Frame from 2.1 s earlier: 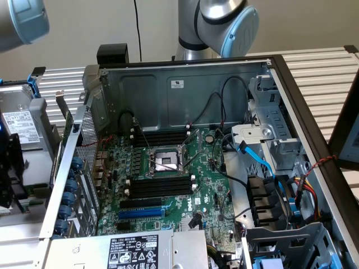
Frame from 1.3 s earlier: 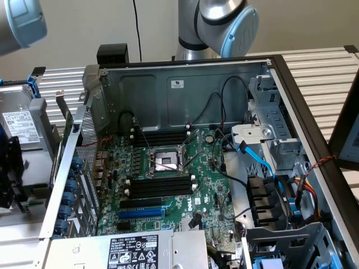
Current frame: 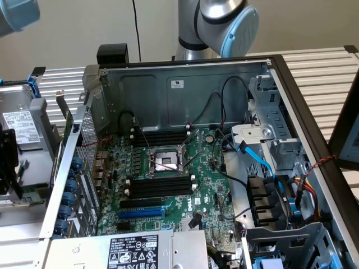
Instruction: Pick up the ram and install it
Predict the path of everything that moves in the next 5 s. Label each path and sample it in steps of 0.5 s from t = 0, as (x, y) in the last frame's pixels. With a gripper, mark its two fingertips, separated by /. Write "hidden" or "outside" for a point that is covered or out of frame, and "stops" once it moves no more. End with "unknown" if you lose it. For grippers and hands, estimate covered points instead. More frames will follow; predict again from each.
green RAM stick: (5, 200) (1, 194) (0, 188) (0, 182) (0, 174) (0, 167) (0, 159) (0, 149) (0, 139) (0, 127) (7, 116)
black two-finger gripper: (20, 200)/(22, 197) (17, 193)/(18, 190) (14, 186)/(15, 184) (11, 180)/(13, 178) (8, 174)/(10, 171) (5, 166)/(7, 163) (4, 158)/(5, 155) (6, 148)/(7, 145) (7, 137)/(9, 135) (9, 127)/(11, 124) (17, 116)/(19, 113)

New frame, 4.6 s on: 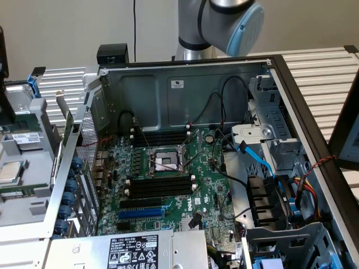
green RAM stick: (0, 125) (8, 114) (17, 104) (25, 93) (34, 82) (48, 80) (65, 79) (81, 79) (97, 79) (111, 78) (122, 78)
black two-finger gripper: (10, 124)/(11, 122) (19, 114)/(20, 111) (28, 103)/(30, 100) (37, 92)/(39, 89) (46, 81)/(48, 78) (61, 79)/(63, 76) (78, 79)/(79, 76) (95, 78)/(96, 75) (111, 78)/(112, 75) (126, 78)/(126, 75) (137, 78)/(138, 75)

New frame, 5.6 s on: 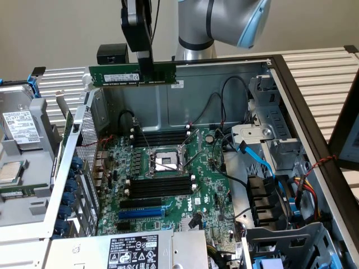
green RAM stick: (133, 75) (138, 72) (142, 73) (145, 75) (147, 75) (148, 78) (149, 81) (150, 84) (151, 87) (152, 90) (153, 93)
black two-finger gripper: (147, 75)/(148, 72) (152, 72)/(153, 69) (156, 73)/(156, 71) (158, 75)/(159, 72) (161, 75)/(161, 72) (162, 78)/(162, 75) (163, 81)/(163, 78) (164, 85)/(164, 82) (164, 88)/(164, 85) (165, 91)/(165, 88) (165, 94)/(165, 91)

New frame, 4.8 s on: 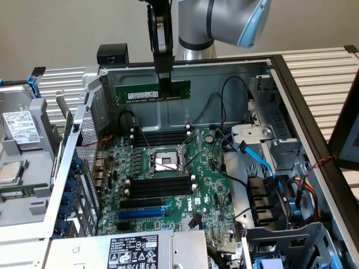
green RAM stick: (153, 92) (153, 97) (153, 102) (154, 108) (154, 112) (155, 117) (156, 122) (156, 127) (156, 131) (157, 135) (157, 139)
black two-finger gripper: (165, 92)/(165, 90) (165, 97)/(165, 94) (166, 102)/(166, 99) (166, 108)/(166, 105) (166, 112)/(166, 109) (167, 117)/(167, 114) (167, 121)/(167, 119) (167, 127)/(167, 124) (168, 131)/(168, 128) (168, 135)/(168, 132) (168, 139)/(168, 136)

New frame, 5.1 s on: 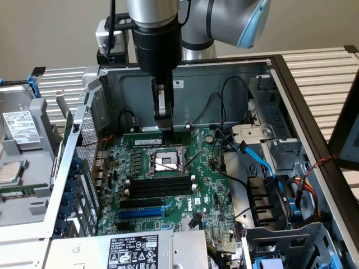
green RAM stick: (157, 140) (157, 144) (158, 149) (159, 154) (160, 158) (160, 161) (160, 163) (160, 166) (160, 169) (160, 170) (160, 172)
black two-finger gripper: (168, 140)/(168, 137) (168, 144)/(168, 142) (169, 149)/(169, 146) (169, 154)/(169, 151) (169, 158)/(169, 155) (169, 161)/(169, 158) (169, 163)/(169, 160) (170, 166)/(170, 163) (170, 168)/(170, 165) (170, 170)/(170, 167) (170, 171)/(170, 169)

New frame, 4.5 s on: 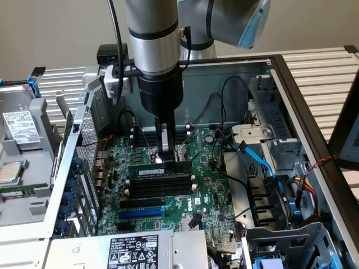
green RAM stick: (160, 170) (160, 172) (160, 173) (160, 175) (160, 175) (160, 176) (160, 177) (159, 177) (159, 179) stops
black two-finger gripper: (170, 170)/(170, 167) (170, 171)/(170, 169) (170, 173)/(170, 170) (169, 174)/(169, 171) (169, 175)/(169, 172) (169, 175)/(169, 173) (169, 176)/(169, 173) (169, 177)/(169, 174) (169, 178)/(169, 175) stops

